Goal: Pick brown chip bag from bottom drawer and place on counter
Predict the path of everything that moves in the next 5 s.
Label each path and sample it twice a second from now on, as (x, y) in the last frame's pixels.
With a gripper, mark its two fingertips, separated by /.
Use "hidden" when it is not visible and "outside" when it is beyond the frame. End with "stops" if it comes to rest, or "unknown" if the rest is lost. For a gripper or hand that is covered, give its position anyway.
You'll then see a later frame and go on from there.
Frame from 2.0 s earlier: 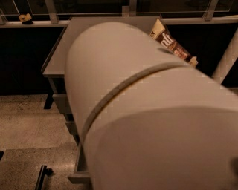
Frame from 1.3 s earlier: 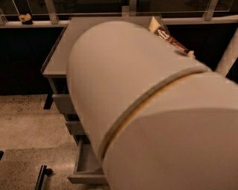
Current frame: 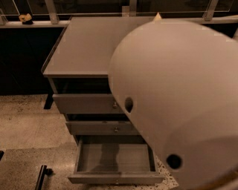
brown chip bag: (160, 47) (166, 46) (172, 42) (149, 39) (133, 41) (136, 42) (140, 42) (134, 42) (131, 42) stops
robot gripper: (163, 60)/(176, 56) (167, 61)/(180, 58) (170, 61)/(184, 60) (149, 57)/(163, 57) (133, 59)/(147, 59) (135, 61)/(150, 61) (140, 60)/(157, 62) (133, 58)/(150, 61) (130, 58)/(147, 61) stops

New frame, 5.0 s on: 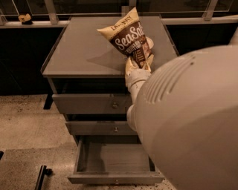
robot gripper: (129, 57)/(146, 61) (130, 57)/(146, 61) (132, 58)/(148, 63) (132, 57)/(149, 62) (133, 57)/(149, 62) (133, 57)/(149, 62) (133, 57)/(149, 62) (128, 61)/(145, 64) (128, 61)/(145, 65) (126, 61)/(144, 65) (118, 61)/(150, 66)

